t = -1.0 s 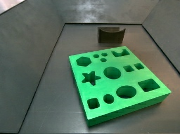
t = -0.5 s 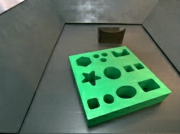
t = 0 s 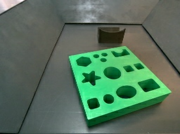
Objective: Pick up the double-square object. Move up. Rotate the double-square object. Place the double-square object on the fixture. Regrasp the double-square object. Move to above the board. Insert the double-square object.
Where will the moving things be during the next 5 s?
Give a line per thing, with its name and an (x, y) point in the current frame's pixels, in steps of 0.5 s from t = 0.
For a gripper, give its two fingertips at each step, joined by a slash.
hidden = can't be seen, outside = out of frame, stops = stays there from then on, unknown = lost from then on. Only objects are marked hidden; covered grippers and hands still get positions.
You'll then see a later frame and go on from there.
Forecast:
red double-square object: hidden hidden hidden hidden (96, 1) (107, 5) (122, 10) (134, 13) (142, 18) (148, 23) (149, 36)
gripper: outside outside outside outside outside outside outside (145, 5)/(129, 5) (150, 12)/(136, 13) (154, 21)/(141, 22) (155, 37)/(143, 39)

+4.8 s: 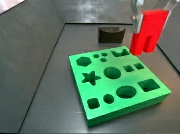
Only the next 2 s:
red double-square object: (149, 31) (150, 44) (143, 52) (136, 59) (131, 64)
green shape-sorter board: (114, 82) (114, 82) (114, 82) (111, 81) (109, 80)
gripper: (155, 31)/(142, 33) (155, 41)/(144, 44) (148, 50)/(137, 52) (139, 54)/(129, 56) (135, 63)/(126, 66)

